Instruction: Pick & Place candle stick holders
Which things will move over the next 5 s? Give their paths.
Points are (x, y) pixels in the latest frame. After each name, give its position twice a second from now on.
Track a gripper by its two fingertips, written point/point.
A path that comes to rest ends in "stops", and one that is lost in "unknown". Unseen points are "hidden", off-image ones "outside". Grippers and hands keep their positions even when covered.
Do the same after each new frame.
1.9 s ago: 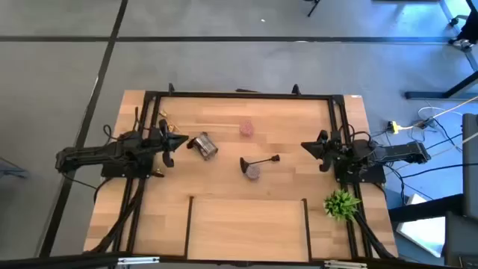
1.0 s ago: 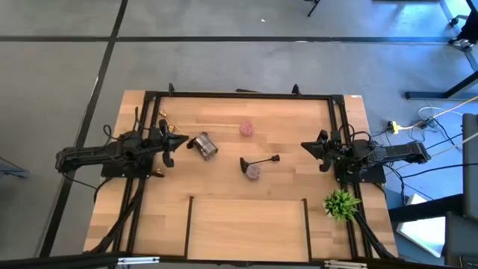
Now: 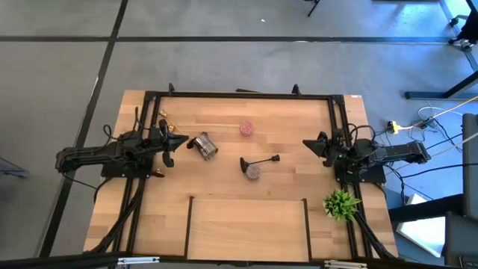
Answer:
robot's left gripper: (189, 138)/(189, 138) (189, 138)/(189, 138) (180, 124)/(180, 124) (171, 120)/(171, 120) (163, 106)/(163, 106) (183, 104)/(183, 104) (187, 102)/(187, 102) (193, 115)/(196, 118) (193, 117)/(196, 118) (190, 125)/(194, 125) (194, 132)/(196, 131)
robot's right gripper: (303, 141)/(303, 141) (311, 131)/(311, 131) (321, 125)/(321, 125) (317, 125)/(316, 124) (298, 115)/(297, 115) (287, 119)/(286, 119) (280, 126)/(276, 123) (261, 134)/(262, 130) (260, 139)/(262, 136) stops

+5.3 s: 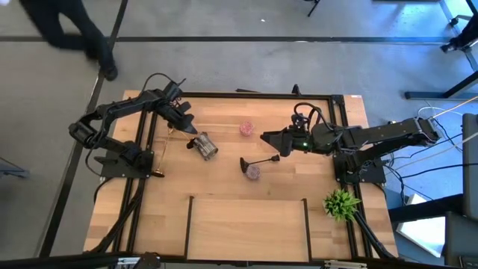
glass and metal lantern candle holder: (205, 146) (206, 147) (207, 149) (210, 151) (211, 154) (213, 156) (216, 156) (215, 157) (213, 159) stops
robot's left gripper: (195, 134)/(197, 134) (197, 137)/(200, 137) (200, 140)/(202, 140) (202, 143)/(203, 143) (203, 145)/(204, 145) (203, 151)/(204, 151) (207, 148)/(207, 148) (207, 144)/(208, 144) (195, 147)/(197, 147) (196, 149)/(200, 149) (201, 160)/(204, 159)
robot's right gripper: (260, 137)/(263, 134) (255, 140)/(259, 137) (255, 139)/(258, 137) (255, 139)/(258, 137) (255, 140)/(258, 137) (255, 142)/(259, 140) stops

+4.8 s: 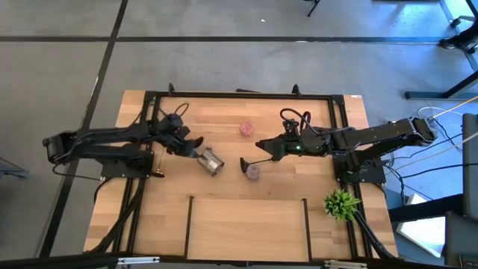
glass and metal lantern candle holder: (211, 161) (215, 162) (217, 158) (219, 156) (220, 155) stops
robot's left gripper: (195, 158)/(199, 158) (202, 159)/(205, 159) (204, 155)/(208, 154) (205, 156)/(209, 155) (211, 155)/(215, 154) stops
robot's right gripper: (255, 144)/(260, 143) (255, 144)/(260, 142) (255, 144)/(260, 142) (256, 144)/(260, 142) (256, 144)/(260, 142) (255, 145)/(260, 143) (256, 146)/(260, 144) (247, 156)/(252, 157) (241, 156)/(242, 156) (242, 152)/(243, 152) (235, 153)/(237, 153)

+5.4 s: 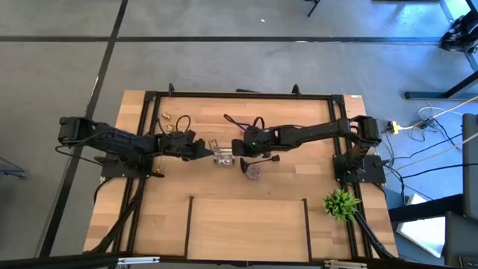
robot's left gripper: (212, 154)/(214, 153) (216, 155)/(218, 154) (217, 155)/(218, 154) (217, 155)/(218, 154) (218, 155)/(219, 155) (219, 156)/(219, 156) (222, 155)/(222, 155) (217, 149)/(217, 149) (215, 153)/(215, 153) stops

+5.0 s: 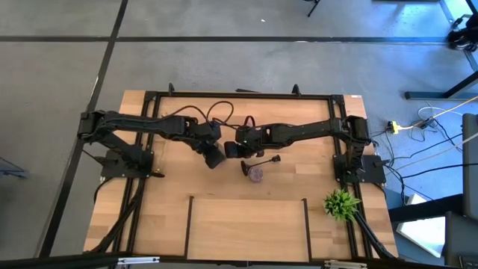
glass and metal lantern candle holder: (217, 155) (217, 163) (217, 167) (217, 167) (217, 167) (217, 167) hidden (217, 167) (217, 167) hidden (217, 167)
robot's left gripper: (216, 153)/(216, 153) (215, 154)/(217, 156) (203, 157)/(205, 163) (208, 160)/(211, 172) (220, 160)/(225, 171) (236, 155)/(240, 165) (241, 167)/(242, 174) (235, 159)/(241, 168) (220, 155)/(228, 170) (223, 152)/(226, 172) (217, 149)/(223, 168)
robot's right gripper: (231, 156)/(233, 156) (231, 156)/(233, 156) (229, 164)/(232, 164) (240, 172)/(242, 171) (268, 181)/(269, 179) (272, 184)/(273, 182) (274, 186)/(275, 183) (274, 184)/(275, 182) stops

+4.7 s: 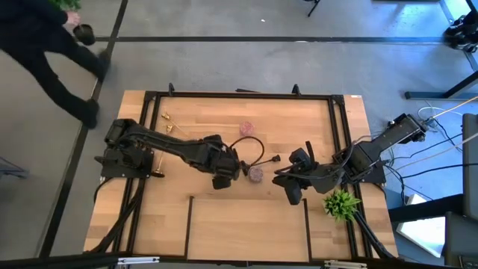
robot's left gripper: (221, 151)/(226, 171) (212, 147)/(222, 163) (209, 156)/(225, 167) (208, 158)/(224, 168) (210, 161)/(225, 172) (211, 160)/(225, 172) (212, 159)/(226, 172) (212, 160)/(226, 172) (212, 165)/(225, 178) stops

